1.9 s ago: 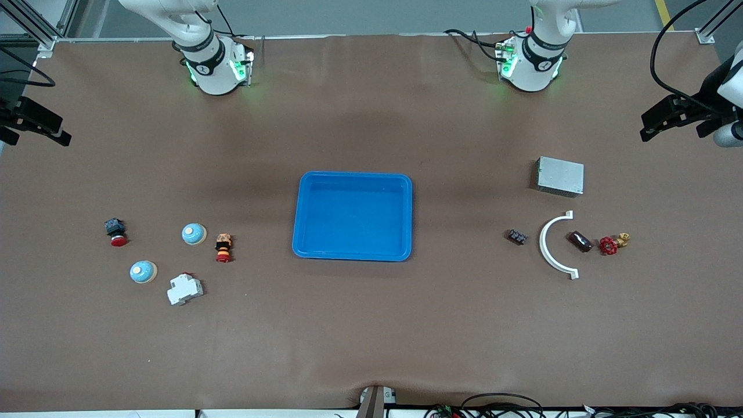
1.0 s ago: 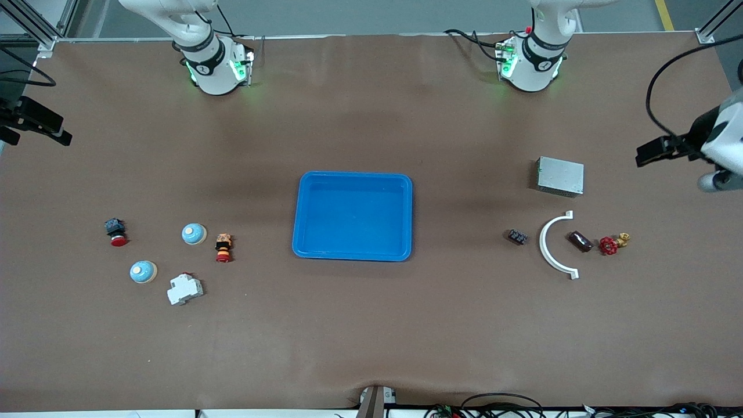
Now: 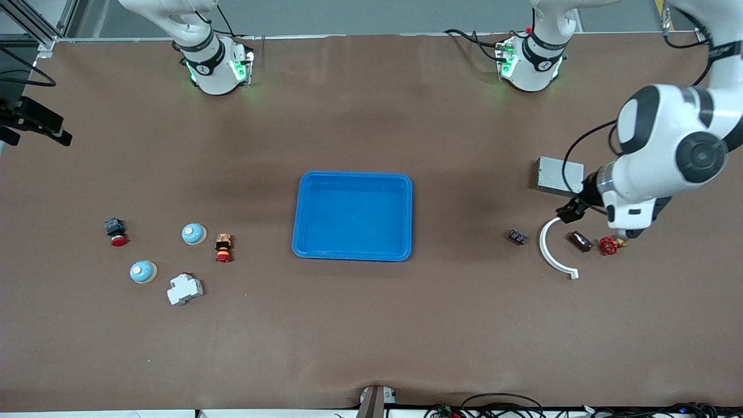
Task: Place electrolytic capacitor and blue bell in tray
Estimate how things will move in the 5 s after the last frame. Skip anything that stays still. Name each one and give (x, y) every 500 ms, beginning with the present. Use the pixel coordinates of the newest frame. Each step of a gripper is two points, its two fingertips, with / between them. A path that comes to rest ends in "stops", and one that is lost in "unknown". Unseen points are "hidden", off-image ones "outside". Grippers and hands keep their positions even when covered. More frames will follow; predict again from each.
small black capacitor: (517, 237) (517, 237) (517, 237) (518, 236) (507, 236) (474, 235) (429, 232) (400, 225) (395, 216) (391, 207) (389, 201)
robot's left gripper: (559, 213)/(582, 187) (535, 233)/(550, 206) (523, 242)/(536, 217) (516, 245)/(529, 224) (511, 239)/(516, 230) (472, 240)/(476, 230) (432, 242)/(436, 231) (387, 232)/(390, 222) (386, 208)/(388, 198) (390, 207)/(393, 191) (428, 228)/(431, 196)
robot's right gripper: (21, 141)/(69, 141) (21, 141)/(69, 141) (18, 144)/(66, 144) (39, 166)/(83, 166) (91, 194)/(128, 195) (126, 212)/(158, 213) (156, 229)/(185, 230) (174, 236)/(202, 238) (188, 238)/(215, 240) (184, 238)/(212, 238) (184, 234)/(212, 234)

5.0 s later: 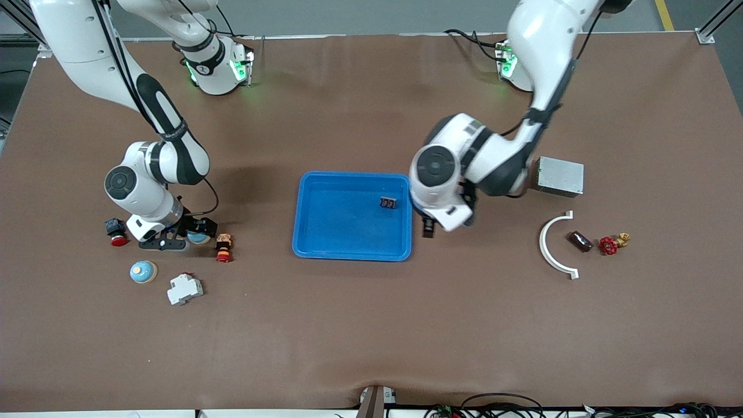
dark brown cylindrical capacitor: (579, 242) (579, 242) hidden (579, 242) (580, 242) (582, 247) (556, 243) (478, 236) (423, 243) (397, 235) (383, 229)
blue bell: (199, 233) (196, 232) (189, 224) (231, 208) (275, 193) (296, 185) (309, 183) (320, 188) (329, 196) stops
robot's left gripper: (428, 228)/(431, 196) (514, 241)/(526, 210) (564, 248)/(584, 222) (578, 255)/(597, 231) (579, 253)/(591, 237) (584, 257)/(591, 249) (556, 252)/(562, 243) (482, 244)/(486, 234) (426, 251)/(429, 241) (392, 243)/(396, 234) (388, 238)/(393, 230)
robot's right gripper: (184, 234)/(212, 234) (188, 233)/(208, 233) (182, 223)/(202, 223) (226, 205)/(247, 209) (268, 189)/(288, 196) (289, 181)/(308, 189) (302, 179)/(320, 188) (315, 184)/(332, 193) (323, 192)/(339, 201) stops

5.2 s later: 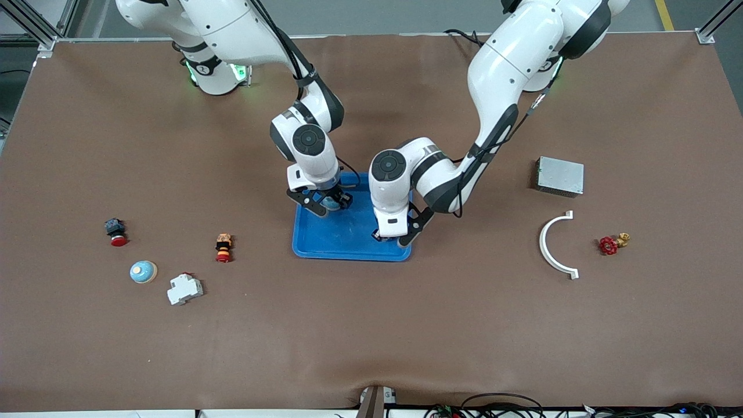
robot's left gripper: (388, 237)/(395, 230) (384, 232)/(391, 224) (384, 244)/(401, 221) (416, 252)/(434, 223) (470, 255)/(494, 227) (540, 247)/(572, 224) (588, 233)/(627, 214) (648, 213)/(693, 199) (674, 194)/(722, 184) (680, 178)/(732, 170) (660, 150)/(711, 144)
robot's right gripper: (327, 196)/(343, 206) (322, 194)/(346, 209) (316, 196)/(341, 210) (288, 206)/(315, 220) (217, 230)/(249, 237) (141, 246)/(176, 245) (110, 259)/(144, 254) (118, 270)/(150, 264) (121, 274)/(152, 267) stops

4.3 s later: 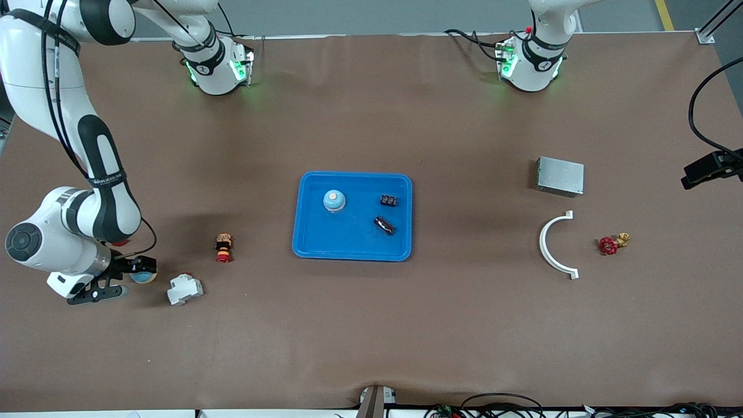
blue bell: (143, 272) (143, 272) (143, 272) (142, 272) (143, 271) (149, 262) (159, 253) (215, 239) (273, 233) (304, 231) (322, 230)
robot's left gripper: (686, 185)/(738, 177) (666, 161)/(716, 155) (659, 147)/(710, 141) (651, 146)/(702, 142) (636, 145)/(685, 144) (627, 145)/(675, 143) (628, 144)/(676, 141) (626, 143)/(675, 141) (619, 134)/(668, 133) (610, 141)/(659, 140) (636, 149)/(687, 147)
robot's right gripper: (121, 277)/(153, 270) (123, 278)/(154, 272) (123, 278)/(154, 272) (128, 277)/(149, 273) (129, 277)/(149, 273) (127, 270)/(148, 268) (145, 256)/(167, 257) (204, 238)/(224, 243) (264, 230)/(282, 238) (296, 225)/(314, 234) (312, 225)/(329, 235)

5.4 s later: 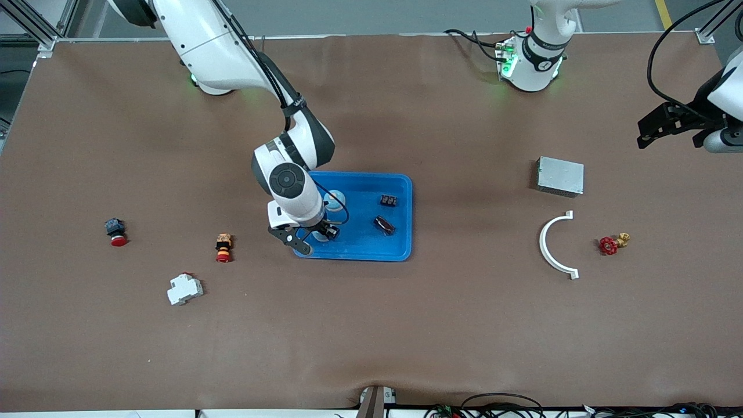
robot's right gripper: (314, 226)/(330, 236) (317, 227)/(333, 238) (319, 228)/(335, 239) (313, 226)/(337, 241) (313, 228)/(337, 243) (305, 233)/(330, 250) (276, 237)/(304, 253) (231, 233)/(264, 245) (170, 227)/(207, 234) (97, 213)/(139, 213) (45, 191)/(92, 191)

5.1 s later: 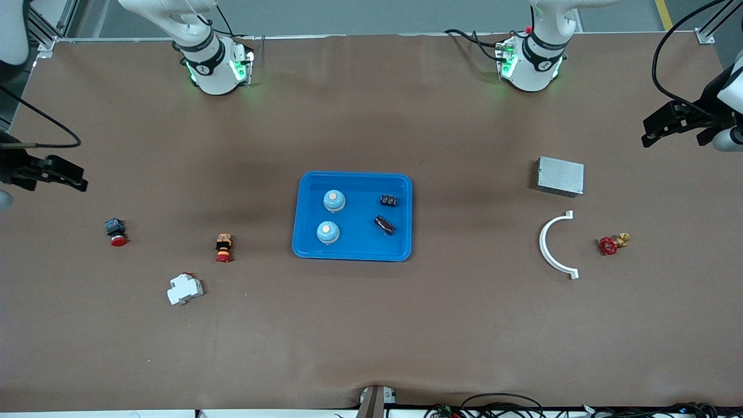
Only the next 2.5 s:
robot's right gripper: (38, 187)/(85, 188) outside/(49, 163) outside/(46, 149) outside/(43, 148) outside/(42, 150) outside/(47, 157)

